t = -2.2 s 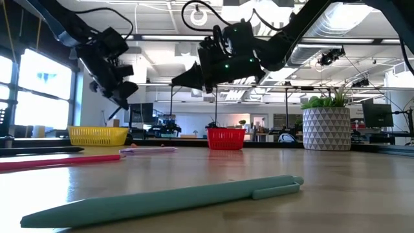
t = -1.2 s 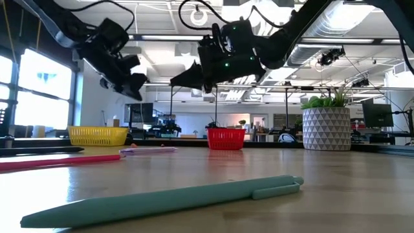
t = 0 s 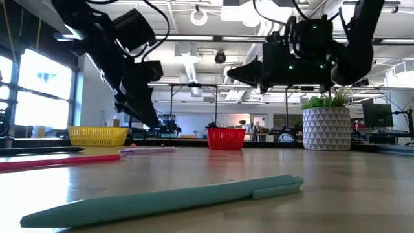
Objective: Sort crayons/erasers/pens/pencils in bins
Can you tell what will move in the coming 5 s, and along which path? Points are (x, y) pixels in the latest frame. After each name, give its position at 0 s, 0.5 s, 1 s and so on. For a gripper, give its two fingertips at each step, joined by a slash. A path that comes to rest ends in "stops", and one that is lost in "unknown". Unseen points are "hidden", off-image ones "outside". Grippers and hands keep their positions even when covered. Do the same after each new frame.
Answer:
translucent purple pen: (148, 150) (148, 150) (157, 147) (194, 125) (237, 100) (325, 144) (360, 162) (360, 162) (359, 162) (358, 162) (346, 151)
robot's left gripper: (157, 127)/(159, 126) (151, 152)/(155, 153) (149, 157)/(149, 157) (198, 123)/(199, 123) (221, 98)/(222, 98) (223, 96)/(223, 96) (210, 77)/(210, 77) (210, 74)/(210, 74) (211, 75)/(211, 75) (211, 77)/(211, 77) (205, 84)/(205, 84)
robot's right gripper: (227, 74)/(227, 74) (232, 72)/(232, 72) (232, 72)/(232, 72) (232, 73)/(232, 73) (232, 71)/(232, 71) (231, 71)/(231, 71) (258, 102)/(258, 102) (317, 105)/(320, 107) (346, 158)/(354, 157) (348, 171)/(353, 170) (342, 160)/(344, 160)

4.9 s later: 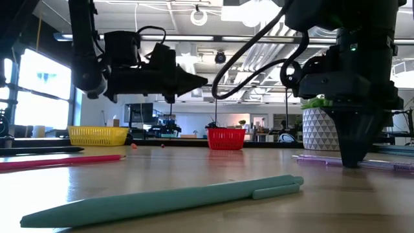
translucent purple pen: (356, 162) (305, 103) (244, 84) (227, 115) (223, 127) hidden hidden hidden hidden hidden hidden
robot's left gripper: (208, 81)/(208, 81) (199, 89)/(199, 89) (196, 93)/(196, 93) (196, 94)/(196, 94) (196, 95)/(196, 95) (196, 96)/(196, 96) (196, 105)/(196, 105) (202, 95)/(202, 95) (176, 102)/(176, 102) (145, 116)/(149, 115) (131, 140)/(138, 142)
robot's right gripper: (348, 168)/(349, 167) (295, 106)/(296, 107) (240, 84)/(241, 85) (226, 116)/(227, 116) (225, 131)/(226, 131) (222, 120)/(226, 120) (231, 98)/(232, 98) (251, 77)/(251, 77) (253, 83)/(253, 83) (252, 81)/(252, 81) (251, 75)/(251, 75)

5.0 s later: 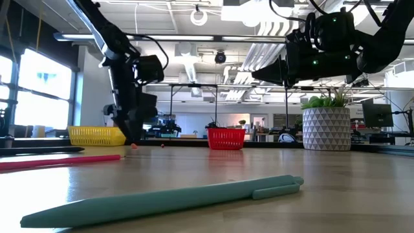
small orange eraser: (134, 146) (133, 146) (127, 147) (124, 147) (124, 147) (126, 148) (127, 148) (118, 134) (108, 118) (98, 102) hidden
robot's left gripper: (131, 140)/(138, 142) (136, 148)/(140, 150) (130, 141)/(131, 141) (123, 135)/(126, 135) (121, 145)/(127, 145) (129, 146)/(132, 146) (130, 146)/(130, 146) (127, 146)/(130, 147) (126, 148)/(126, 148) (98, 105)/(98, 105) outside

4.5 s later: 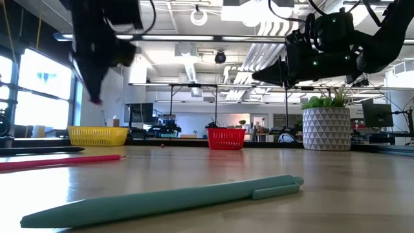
robot's left gripper: (98, 105)/(98, 105) outside outside outside outside (154, 83)/(155, 83) (171, 117)/(174, 117) (164, 130)/(171, 130) (160, 139)/(167, 140) stops
robot's right gripper: (251, 77)/(251, 77) (252, 83)/(252, 83) stops

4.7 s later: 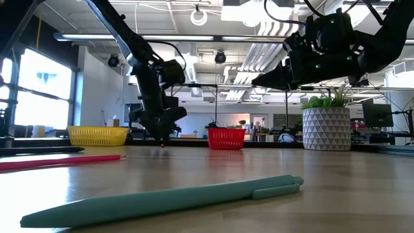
red crayon: (162, 146) (162, 146) (162, 146) (162, 146) (163, 144) (164, 142) (138, 119) (119, 116) (117, 124) hidden hidden
robot's left gripper: (160, 141)/(166, 142) (162, 141)/(163, 141) (164, 139)/(164, 139) (163, 140)/(170, 140) (160, 145)/(163, 146) (162, 143)/(162, 143) (143, 113)/(143, 113) (107, 121)/(107, 121) (115, 123)/(115, 123) (115, 125)/(115, 125) (120, 109)/(122, 110)

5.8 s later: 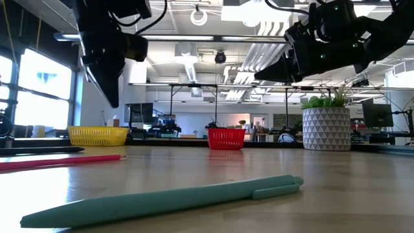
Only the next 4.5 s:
black pen: (38, 151) (38, 151) (42, 149) (47, 148) (52, 146) (161, 105) (215, 72) (223, 67) (223, 70) (226, 78)
robot's left gripper: (119, 107)/(119, 106) (90, 136)/(90, 138) (68, 146)/(69, 149) (63, 157)/(64, 158) (90, 144)/(91, 144) (187, 85)/(187, 84) (216, 56)/(216, 55) (220, 49)/(220, 48) (218, 52)/(218, 50) (202, 71)/(203, 64)
robot's right gripper: (254, 77)/(254, 77) (254, 79)/(254, 79) (255, 79)/(255, 79) (255, 79)/(255, 79) (255, 79)/(255, 79) (253, 75)/(253, 75) (243, 55)/(243, 61) (213, 57)/(216, 68) (211, 67)/(211, 67) (218, 77)/(219, 78)

